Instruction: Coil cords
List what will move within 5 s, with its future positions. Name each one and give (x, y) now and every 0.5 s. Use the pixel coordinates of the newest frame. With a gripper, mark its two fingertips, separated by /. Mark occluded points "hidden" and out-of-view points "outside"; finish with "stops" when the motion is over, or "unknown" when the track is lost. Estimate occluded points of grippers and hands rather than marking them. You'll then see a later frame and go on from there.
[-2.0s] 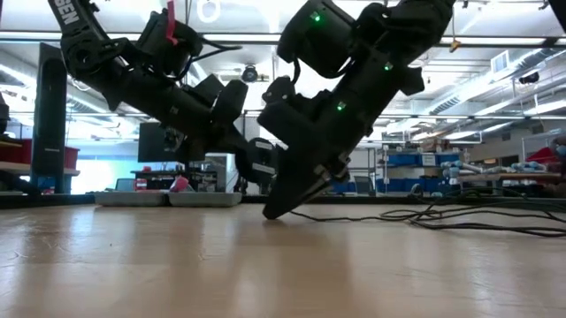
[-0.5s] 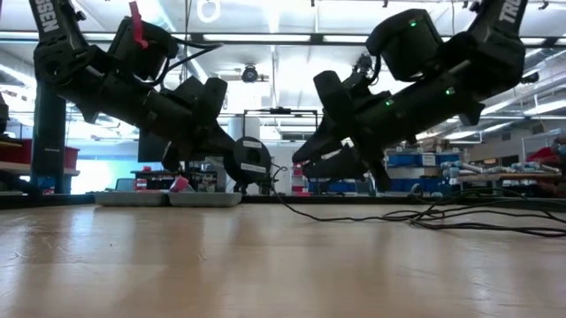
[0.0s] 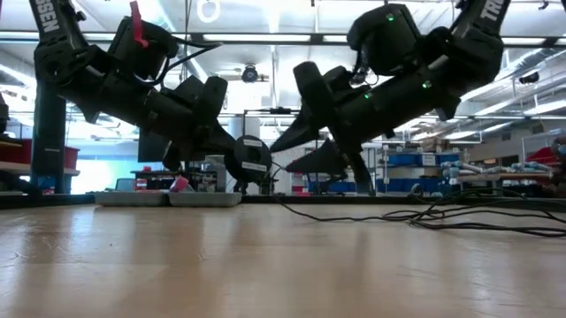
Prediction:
black spool with white labels: (249, 159) (251, 153) (252, 146) (237, 175) (235, 184) (235, 185) (235, 185) (235, 185) (235, 185) (240, 177) (255, 150)
robot's left gripper: (243, 149)/(243, 149) (243, 148)/(243, 148) (250, 132)/(250, 132) (238, 169)/(238, 169) (239, 174)/(239, 174) (237, 177)/(237, 177) (236, 177)/(236, 177) (238, 175)/(238, 175) (238, 176)/(238, 176) (242, 169)/(242, 169) (258, 134)/(258, 134)
robot's right gripper: (273, 154)/(288, 171) (279, 172)/(280, 173) (248, 204)/(249, 204) (213, 159)/(213, 159) (265, 156)/(266, 156) (301, 186)/(306, 186) (342, 154)/(347, 153) (319, 149)/(325, 155) (302, 161)/(311, 168) (317, 180)/(317, 180) (304, 184)/(304, 184)

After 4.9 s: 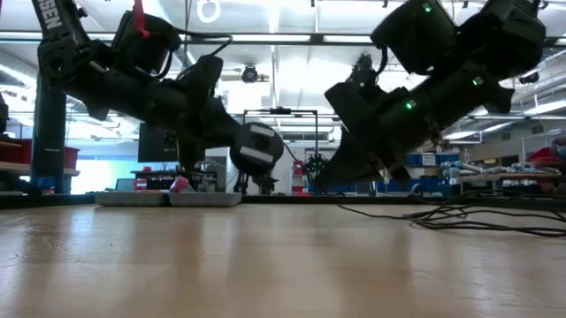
black spool with white labels: (256, 148) (251, 156) (237, 177) (232, 185) (232, 185) (232, 185) (235, 182) (239, 175) (249, 159) (247, 147) (238, 160)
thin black cord: (448, 210) (428, 216) (419, 214) (416, 213) (416, 213) (416, 213) (416, 213) (416, 213) (416, 213) (413, 214) (404, 212)
robot's left gripper: (256, 140)/(256, 140) (253, 147)/(253, 147) (238, 175)/(238, 175) (235, 178)/(235, 178) (236, 177)/(236, 177) (236, 176)/(236, 176) (238, 173)/(238, 173) (243, 163)/(243, 163) (250, 147)/(250, 147) (249, 129)/(249, 129) (237, 157)/(237, 157)
robot's right gripper: (316, 184)/(316, 184) (223, 180)/(223, 180) (219, 147)/(219, 147) (280, 160)/(281, 161) (347, 128)/(347, 128) (355, 117)/(356, 121) (295, 168)/(301, 168) (273, 220)/(279, 214) (278, 220)/(279, 220) (242, 184)/(242, 184) (248, 123)/(248, 123)

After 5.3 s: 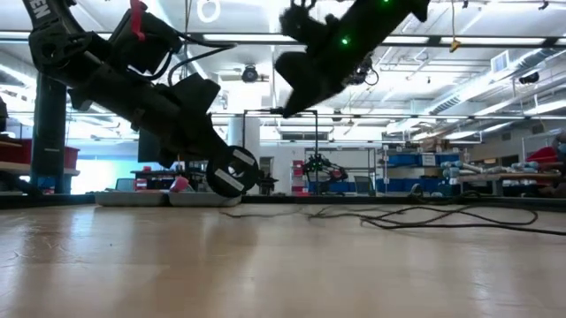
black spool with white labels: (233, 170) (233, 170) (235, 166) (235, 167) (235, 167) (235, 167) (241, 159) (239, 163) (240, 161) (246, 150) (252, 140)
thin black cord: (398, 211) (399, 210) (397, 210) (397, 210) (397, 210) (396, 210) (394, 212) (383, 208) (377, 206) (379, 206) (382, 207)
robot's left gripper: (237, 159)/(237, 159) (238, 157)/(238, 157) (239, 154)/(239, 154) (239, 155)/(239, 155) (239, 155)/(239, 155) (239, 155)/(239, 155) (244, 146)/(244, 146) (241, 154)/(241, 154) (245, 149)/(245, 149) (248, 141)/(248, 141) (255, 125)/(255, 125)
robot's right gripper: (288, 118)/(288, 118) (314, 177)/(314, 177) (293, 164)/(295, 167) (303, 172)/(306, 181) (328, 200)/(327, 201) (318, 190)/(318, 190) (227, 185)/(227, 185) (258, 114)/(258, 114) (289, 137)/(289, 137) (288, 141)/(288, 141) (255, 145)/(255, 145)

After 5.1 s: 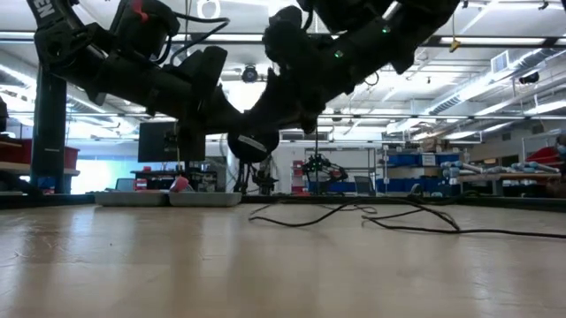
black spool with white labels: (253, 138) (249, 146) (247, 151) (249, 146) (251, 140) (248, 146) (241, 160) (235, 170) (232, 175) (230, 177) (239, 163)
thin black cord: (382, 207) (378, 207) (379, 206) (384, 205) (381, 206) (379, 207) (376, 207) (373, 207) (370, 207) (367, 208) (364, 207)
robot's left gripper: (254, 126)/(254, 126) (252, 134)/(252, 134) (249, 140)/(249, 140) (251, 136)/(251, 136) (255, 121)/(255, 121) (247, 140)/(247, 140) (244, 152)/(244, 152) (237, 165)/(237, 165) (233, 170)/(233, 170) (235, 167)/(235, 167) (250, 142)/(250, 142)
robot's right gripper: (239, 131)/(239, 131) (237, 120)/(237, 120) (264, 114)/(264, 114) (325, 163)/(325, 163) (288, 189)/(288, 189) (213, 152)/(213, 152) (234, 128)/(234, 128) (272, 152)/(275, 154) (286, 182)/(291, 184) (284, 185)/(287, 186) (294, 192)/(294, 192)

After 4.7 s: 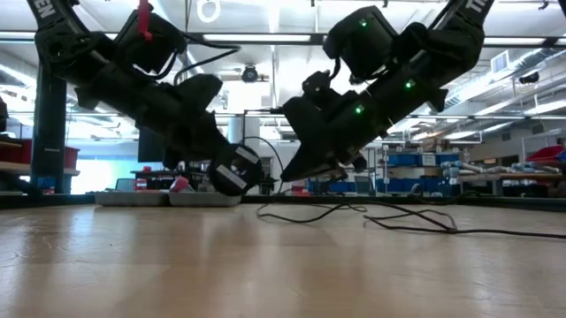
black spool with white labels: (235, 170) (242, 158) (249, 147) (247, 133) (245, 119) (244, 113) (244, 113) (244, 112) (245, 110) stops
thin black cord: (367, 208) (363, 206) (358, 204) (360, 202) (363, 200) (363, 200) (363, 200) (363, 200) (361, 199) (357, 198) (356, 196)
robot's left gripper: (240, 159)/(240, 159) (256, 126)/(256, 126) (251, 136)/(251, 136) (242, 150)/(242, 150) (246, 114)/(246, 114) (244, 103)/(244, 103) (244, 102)/(244, 102) (245, 102)/(245, 102) (246, 99)/(246, 99) stops
robot's right gripper: (285, 179)/(285, 179) (287, 188)/(287, 188) (251, 148)/(251, 148) (340, 128)/(340, 128) (326, 132)/(327, 133) (281, 141)/(286, 143) (275, 178)/(286, 176) (276, 185)/(282, 178) (270, 177)/(272, 173) (269, 190)/(272, 186) (251, 164)/(257, 164)

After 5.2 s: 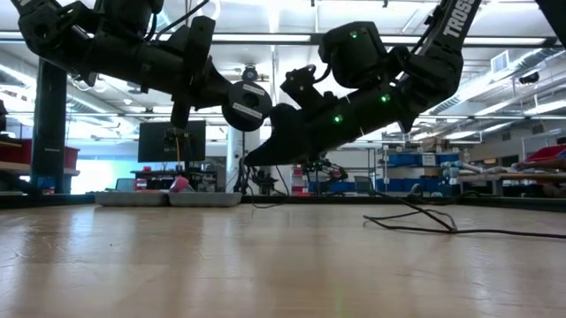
black spool with white labels: (247, 106) (248, 103) (249, 100) (253, 94) (265, 74) (271, 65) (268, 72) (267, 75) (267, 76) (267, 77) (265, 93)
thin black cord: (356, 195) (356, 195) (357, 195) (358, 194) (363, 194) (363, 196) (355, 201) (352, 202) (352, 202) (349, 203) (342, 203)
robot's left gripper: (247, 96)/(247, 96) (248, 94)/(248, 94) (248, 94)/(248, 94) (255, 80)/(255, 80) (272, 47)/(272, 47) (271, 56)/(271, 56) (270, 60)/(270, 60) (268, 64)/(268, 64) (268, 67)/(268, 67) (268, 67)/(268, 67) (265, 77)/(265, 77)
robot's right gripper: (247, 162)/(254, 162) (247, 158)/(248, 158) (291, 211)/(291, 211) (359, 171)/(359, 171) (310, 161)/(312, 162) (277, 158)/(285, 156) (285, 155)/(298, 151) (289, 155)/(300, 153) (286, 150)/(291, 150) (285, 156)/(285, 156) (246, 164)/(246, 164)

